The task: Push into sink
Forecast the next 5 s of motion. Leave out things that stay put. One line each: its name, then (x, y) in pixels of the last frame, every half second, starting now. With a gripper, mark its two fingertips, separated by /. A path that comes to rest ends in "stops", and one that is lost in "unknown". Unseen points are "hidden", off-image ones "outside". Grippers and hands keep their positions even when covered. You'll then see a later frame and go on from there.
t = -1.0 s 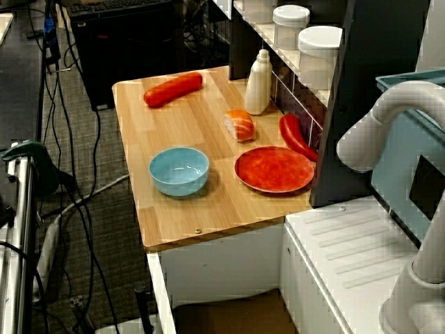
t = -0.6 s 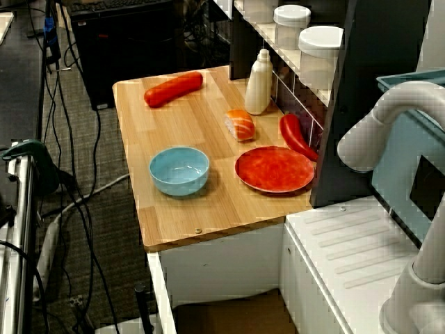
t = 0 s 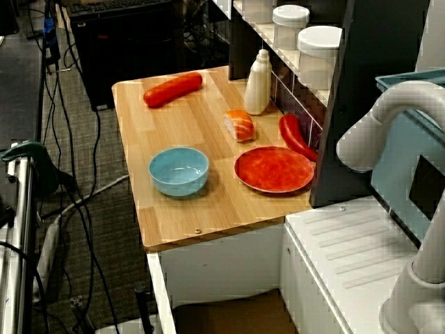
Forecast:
light blue bowl: (179, 171) (179, 171) (179, 171) (179, 171) (179, 171) (180, 173) (184, 185) stops
black robot gripper: (7, 33)/(6, 30) (105, 67)/(103, 64) (135, 96)/(133, 93) (148, 117)/(145, 114) (155, 129)/(153, 126) (164, 141)/(162, 138) (149, 166)/(147, 163) (127, 169)/(126, 165) (147, 138)/(145, 134) (159, 137)/(157, 134) (164, 150)/(162, 147)

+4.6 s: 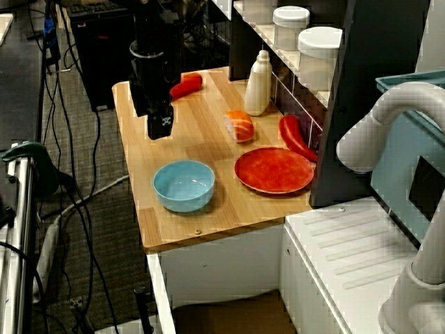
light blue bowl: (184, 185) (184, 185) (191, 196) (214, 231) (261, 295) stops
black robot gripper: (161, 137)/(159, 134) (165, 153)/(163, 150) (169, 173)/(167, 171) (170, 201)/(168, 198) (151, 232)/(149, 229) stops

